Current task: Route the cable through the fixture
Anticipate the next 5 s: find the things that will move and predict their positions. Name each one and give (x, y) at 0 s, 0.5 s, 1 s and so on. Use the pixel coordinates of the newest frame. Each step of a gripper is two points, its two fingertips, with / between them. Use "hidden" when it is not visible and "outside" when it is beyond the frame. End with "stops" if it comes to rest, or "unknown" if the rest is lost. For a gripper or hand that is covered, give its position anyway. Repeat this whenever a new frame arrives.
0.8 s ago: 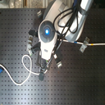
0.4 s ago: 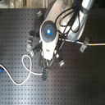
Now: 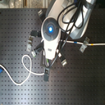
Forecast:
robot's right gripper: (53, 42)/(53, 41) (52, 40)/(52, 39) (51, 39)/(51, 38) (51, 41)/(52, 40) (53, 44)/(54, 43) (53, 43)/(53, 42) (52, 43)/(53, 42) (52, 42)/(52, 41) (50, 40)/(50, 40) (51, 44)/(52, 43) (51, 43)/(52, 42)

